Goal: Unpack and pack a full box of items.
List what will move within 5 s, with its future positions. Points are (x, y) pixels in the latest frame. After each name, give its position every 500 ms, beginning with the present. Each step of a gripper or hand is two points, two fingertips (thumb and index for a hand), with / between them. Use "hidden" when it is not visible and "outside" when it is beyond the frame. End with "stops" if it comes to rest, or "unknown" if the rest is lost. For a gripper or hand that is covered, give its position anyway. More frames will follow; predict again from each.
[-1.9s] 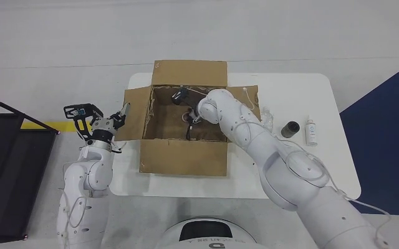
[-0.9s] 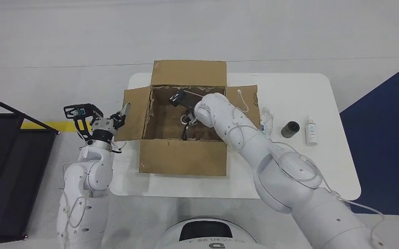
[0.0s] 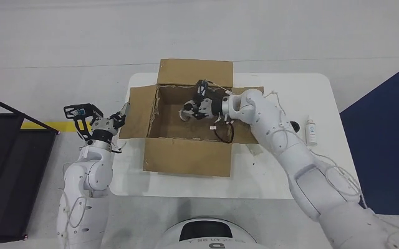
clear tape roll: (185, 115) (198, 121) (199, 118) (278, 111) (308, 110) (299, 125) (290, 148) stops
robot's right gripper: (183, 111)/(183, 110) (197, 114)/(197, 114) (200, 112)/(200, 112) (294, 97)/(295, 97) (312, 102)/(312, 102) (298, 122)/(298, 122) (291, 143)/(292, 143) (289, 147)/(296, 142) (291, 148)/(311, 131) (290, 152)/(315, 130) (284, 154)/(307, 135)

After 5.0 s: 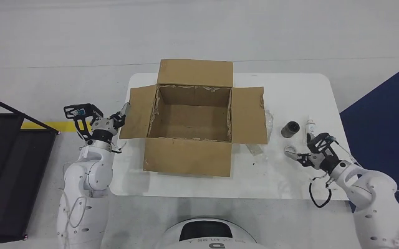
clear tape roll: (290, 151) (290, 151) (290, 151) (290, 151) (290, 152) (290, 152) (291, 149) (298, 140) (302, 133) (281, 115) (231, 111)
robot's right gripper: (284, 154)/(307, 135) (287, 149)/(298, 140) (287, 148)/(297, 141) (291, 147)/(292, 147) (295, 146)/(295, 145) (291, 150)/(297, 145) (293, 148)/(293, 147) (303, 134)/(304, 134) (301, 129)/(302, 129) (281, 108)/(281, 108) (226, 100)/(226, 100)

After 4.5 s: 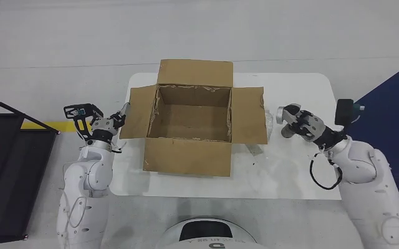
clear tape roll: (281, 115) (231, 111) (203, 112) (195, 114) (194, 124) (192, 131) (193, 133) (196, 137) stops
robot's right gripper: (281, 108)/(281, 108) (226, 100)/(226, 100) (203, 105)/(203, 105) (196, 110)/(197, 109) (189, 117)/(203, 101) (244, 116)/(261, 91) (269, 110)/(288, 91) (281, 107)/(302, 94) (294, 112)/(322, 109) (296, 117)/(324, 115) (301, 128)/(330, 128)

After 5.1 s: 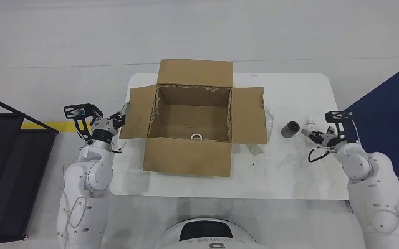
white spray bottle: (311, 132) (311, 131) (319, 121) (322, 104) (315, 97) (254, 92) (207, 100) (201, 105) (198, 112) (196, 118) (196, 120)
robot's right gripper: (300, 130)/(328, 130) (306, 132)/(319, 131) (314, 122)/(323, 123) (325, 101)/(329, 101) (319, 98)/(322, 98) (249, 95)/(254, 90) (204, 104)/(210, 99) (198, 110)/(205, 105) (191, 112)/(213, 92) (276, 99)/(297, 91) (279, 116)/(301, 118)

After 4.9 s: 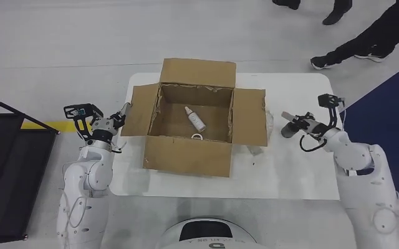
black cylindrical cup: (290, 129) (291, 129) (291, 129) (291, 129) (291, 127) (294, 122) (291, 90) (224, 102) (215, 107) (209, 111) (208, 110)
passerby's hand: outside outside outside outside (153, 5)/(159, 8) (95, 6)/(103, 9) (26, 17)/(29, 23) outside outside outside outside
robot's right gripper: (281, 113)/(303, 115) (290, 116)/(310, 119) (292, 124)/(308, 127) (291, 124)/(304, 127) (298, 127)/(298, 127) (303, 119)/(304, 119) (301, 88)/(301, 88) (226, 97)/(226, 97) (210, 105)/(211, 104) (211, 106)/(211, 106) (201, 106)/(216, 94)

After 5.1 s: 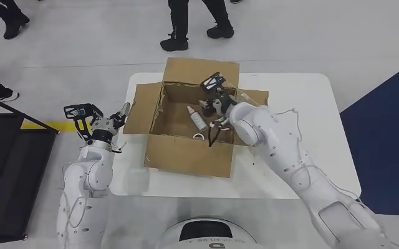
clear plastic water bottle: hidden (266, 125) (265, 125) (267, 126) (270, 128) (272, 130) (277, 133) (284, 125) (290, 105) (270, 97) (214, 111)
robot's right gripper: (199, 103)/(217, 89) (276, 97)/(306, 96) (266, 115)/(296, 116) (256, 120)/(287, 120) (268, 119)/(296, 122) (267, 125)/(294, 128) (263, 131)/(291, 132) (270, 125)/(286, 127) (294, 97)/(306, 101) (258, 96)/(262, 91) (208, 113)/(214, 107)

